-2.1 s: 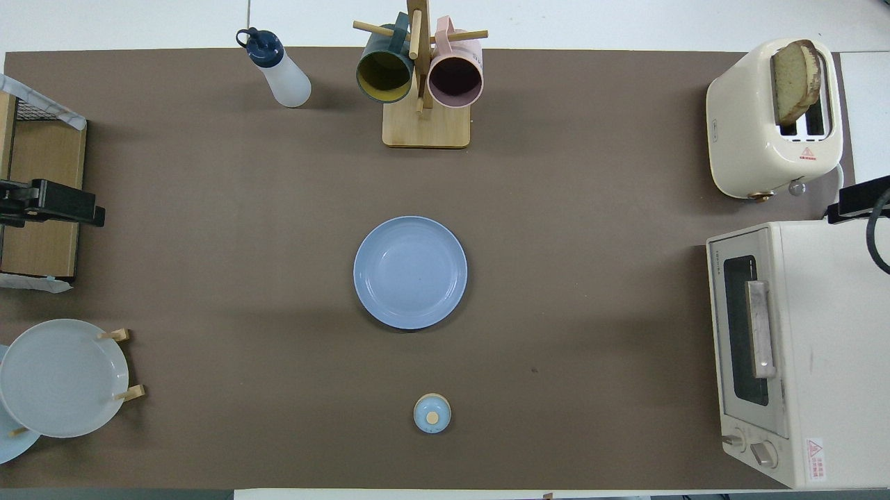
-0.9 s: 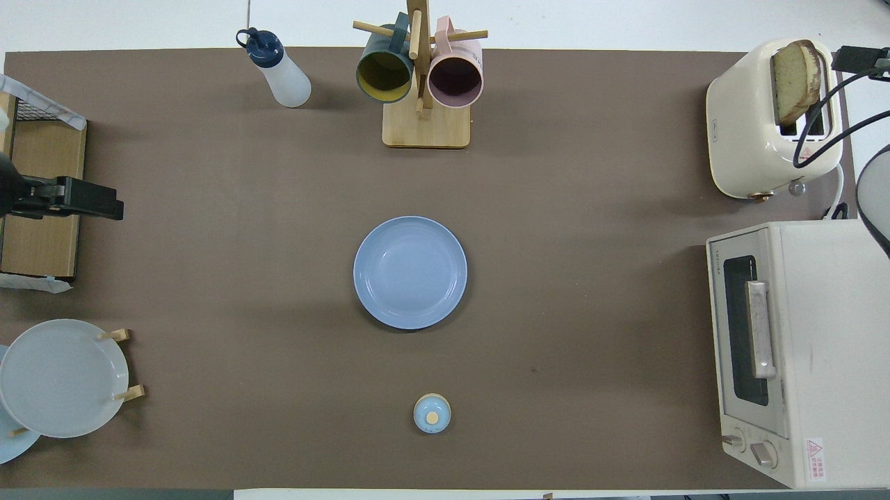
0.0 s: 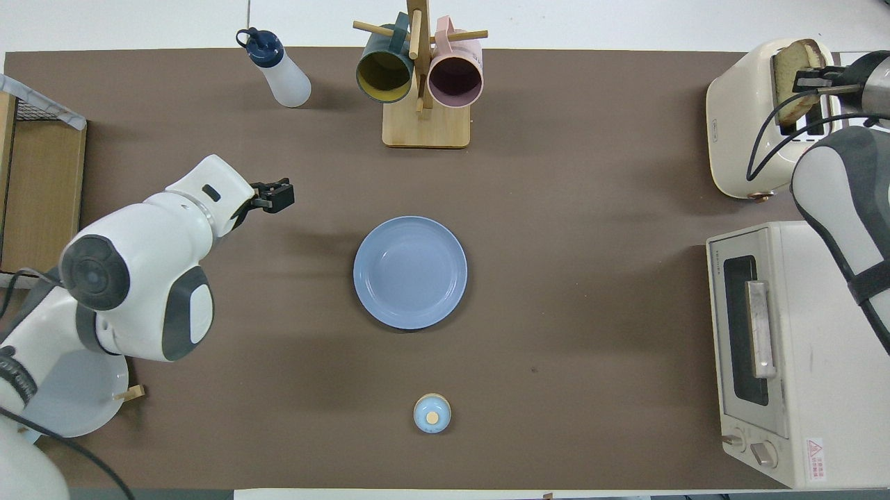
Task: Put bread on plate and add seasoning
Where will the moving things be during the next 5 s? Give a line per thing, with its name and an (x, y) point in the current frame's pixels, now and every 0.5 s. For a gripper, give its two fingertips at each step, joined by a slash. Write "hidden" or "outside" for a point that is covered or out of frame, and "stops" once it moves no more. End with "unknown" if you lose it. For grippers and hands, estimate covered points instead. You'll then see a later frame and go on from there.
slice of bread: (795, 83) (753, 87) (626, 138) (401, 232) (404, 257) (408, 280) (422, 281) stops
seasoning bottle with blue cap: (280, 71) (280, 71) (280, 71) (280, 71) (281, 69) (279, 65) (244, 47) (212, 82) (227, 183) (274, 261) (284, 270)
robot's left gripper: (283, 180)/(231, 178) (304, 138)/(256, 139) (306, 94)/(256, 96) (313, 88)/(265, 90) (308, 81)/(266, 83) (303, 77)/(274, 79) (278, 55)/(250, 58) (208, 113)/(184, 95) (223, 225)/(218, 196) (260, 284)/(259, 255) (269, 295)/(268, 266)
robot's right gripper: (813, 71)/(802, 71) (777, 63)/(771, 65) (519, 161)/(513, 161) (408, 220)/(403, 220) (399, 262)/(395, 262) (424, 271)/(420, 271) (440, 275)/(436, 274) (470, 264)/(433, 254) (487, 243)/(430, 227) (470, 257)/(402, 244) (428, 289)/(358, 284)

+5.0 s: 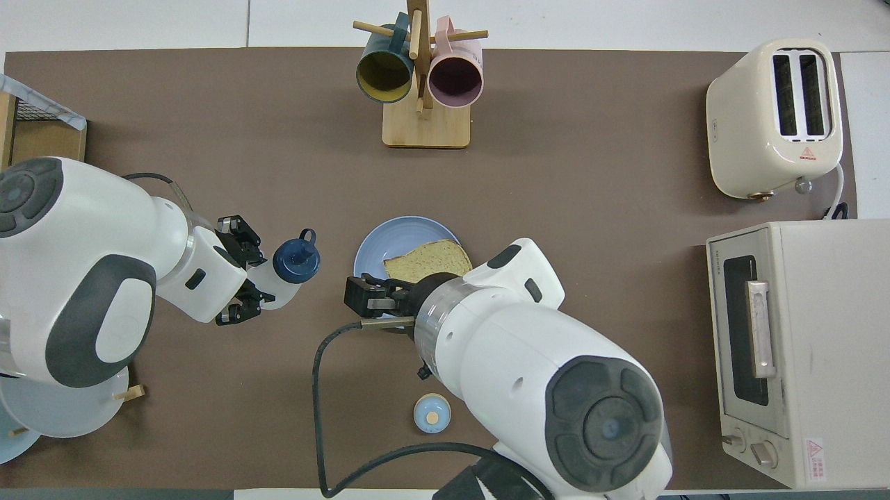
robot's right gripper: (425, 289)/(356, 283) (373, 263)/(301, 257) (327, 237)/(294, 233) (323, 238)/(294, 235) (321, 240)/(299, 238) (314, 242)/(304, 242) (306, 237)/(296, 235) (297, 229)/(287, 226) (296, 228)/(287, 225) (289, 219)/(281, 215) (299, 221)/(299, 221)

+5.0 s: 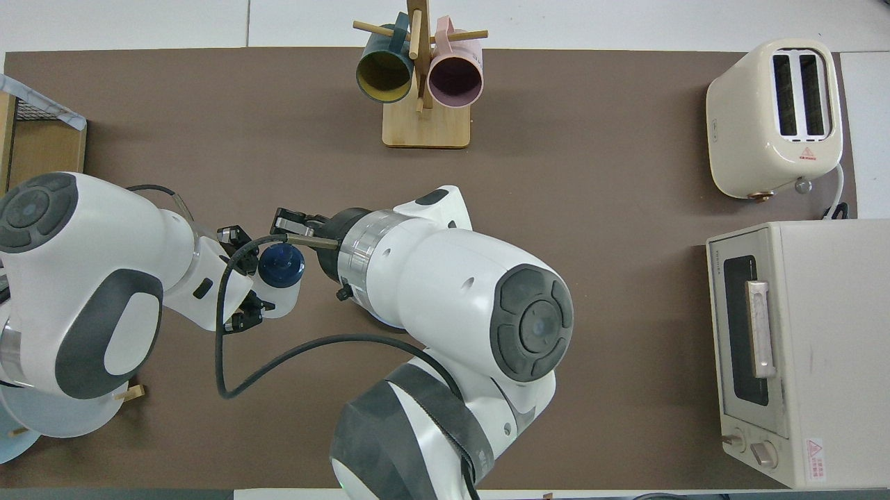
robot's right gripper: (302, 223)/(300, 222) (310, 243)/(290, 241) (306, 244)/(288, 244) (307, 247)/(285, 247) (294, 261)/(276, 261) (297, 259)/(278, 259) (306, 252)/(284, 251) (295, 256)/(286, 256) (282, 242)/(274, 240) (284, 223)/(280, 222) (384, 194)/(334, 180)

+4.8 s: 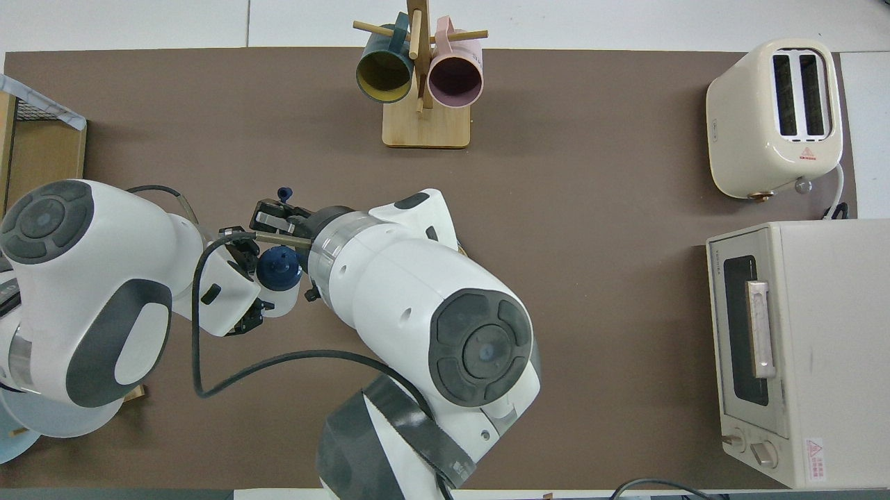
seasoning bottle with blue cap: (277, 281) (277, 278) (314, 273) (317, 255) (320, 242) (330, 224) (339, 200) (354, 203) (334, 189) (373, 216) (365, 231)
robot's left gripper: (267, 303)/(265, 274) (264, 297)/(261, 268) (278, 285)/(274, 255) (286, 264)/(287, 234) (299, 246)/(309, 219) (296, 225)/(310, 199) (310, 191)/(330, 168) (317, 191)/(336, 169) (312, 183)/(331, 160) (327, 206)/(347, 185) (330, 216)/(349, 195)
robot's right gripper: (324, 214)/(290, 203) (510, 177)/(449, 163) (770, 203)/(699, 193) (856, 224)/(778, 216) (878, 223)/(800, 217) outside/(815, 222) stops

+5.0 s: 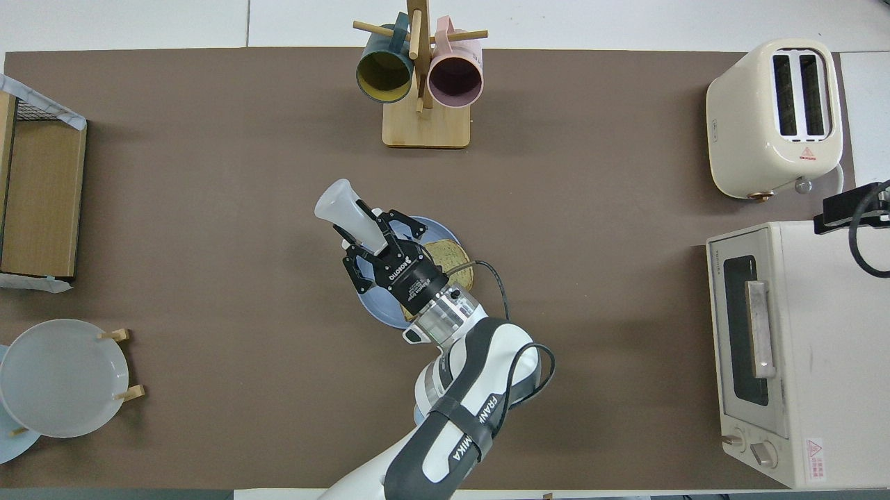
seasoning bottle with blue cap: (364, 232) (360, 236) (327, 223) (287, 151) (266, 106) (277, 110) (292, 105) stops
robot's left gripper: (335, 220)/(354, 199) (321, 222)/(339, 200) (297, 237)/(295, 210) (275, 174)/(250, 154) (281, 123)/(254, 114) (290, 124)/(266, 117) (306, 119)/(284, 113) (307, 117)/(286, 113) (317, 121)/(274, 111) (318, 128)/(272, 117) (308, 168)/(259, 154)

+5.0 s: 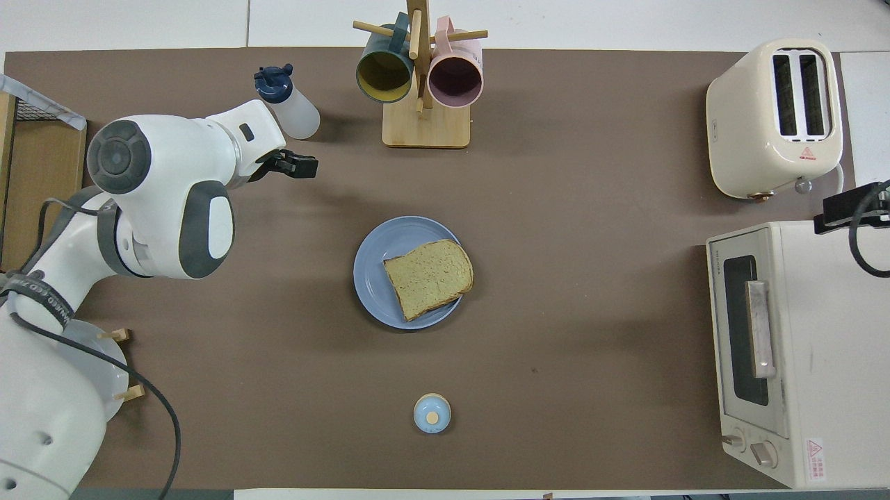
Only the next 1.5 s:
robot's left gripper: (308, 171)/(258, 157) (205, 198)/(142, 183) (104, 203)/(30, 195) (49, 232)/outside

